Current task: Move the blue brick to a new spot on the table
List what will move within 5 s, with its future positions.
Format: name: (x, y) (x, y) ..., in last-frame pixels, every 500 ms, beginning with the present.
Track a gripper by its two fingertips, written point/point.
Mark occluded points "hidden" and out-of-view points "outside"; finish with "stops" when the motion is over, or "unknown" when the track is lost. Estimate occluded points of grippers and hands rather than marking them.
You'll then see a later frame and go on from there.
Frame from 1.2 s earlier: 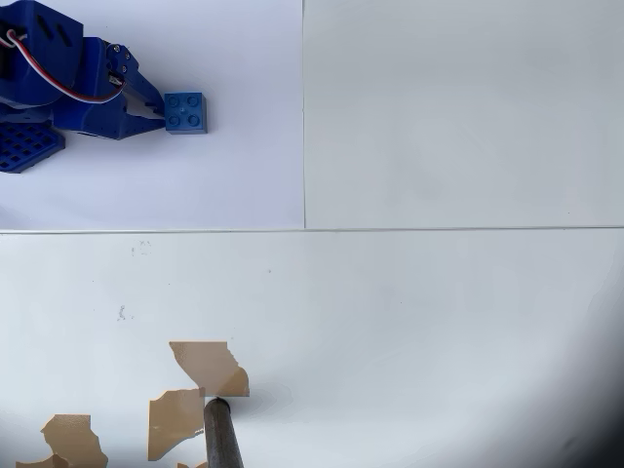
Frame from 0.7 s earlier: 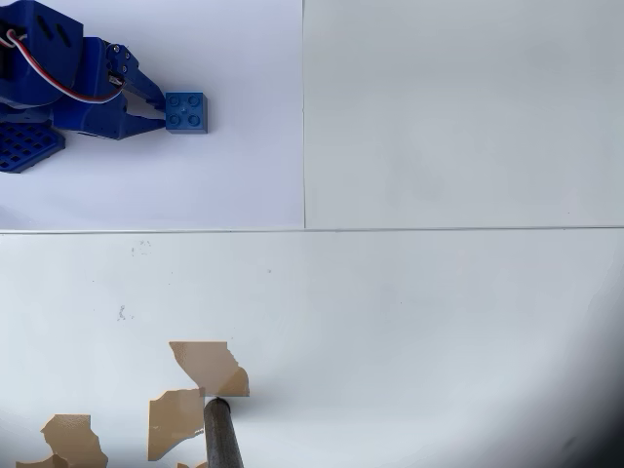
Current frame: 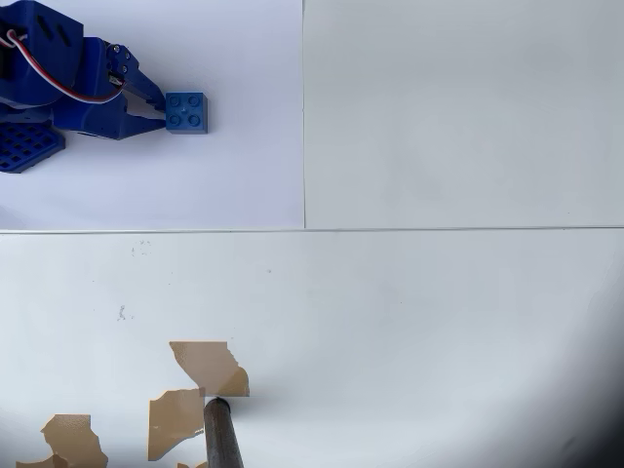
blue toy brick: (186, 113) (186, 113) (186, 113) (186, 113) (184, 114) (181, 115) (182, 117) (217, 99) (279, 71) (345, 47) (381, 52)
gripper: (166, 121)/(167, 117) (166, 121)/(166, 119) (159, 121)/(160, 116) (171, 122)/(174, 62) (193, 122)/(193, 63) (192, 131)/(193, 74) (190, 143)/(189, 108) (187, 113)/(188, 99) (300, 80)/(303, 65) (339, 61)/(343, 46) (380, 64)/(384, 50)

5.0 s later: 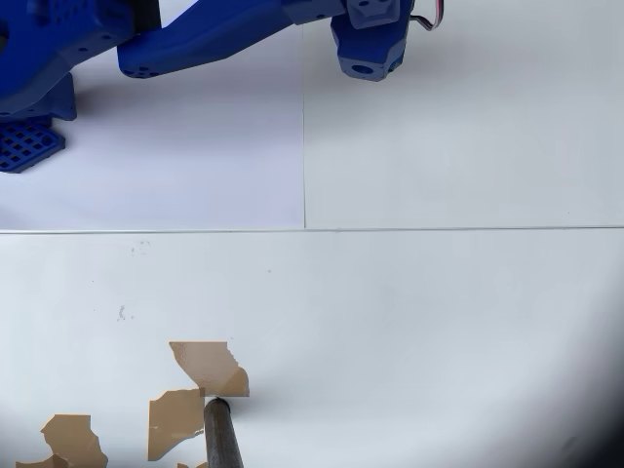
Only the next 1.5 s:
blue toy brick: (381, 52) hidden (380, 78) (380, 78)
gripper: (380, 64)/(384, 50) (379, 115)/(400, 63) (363, 91)/(394, 12) (203, 111)/(206, 97)

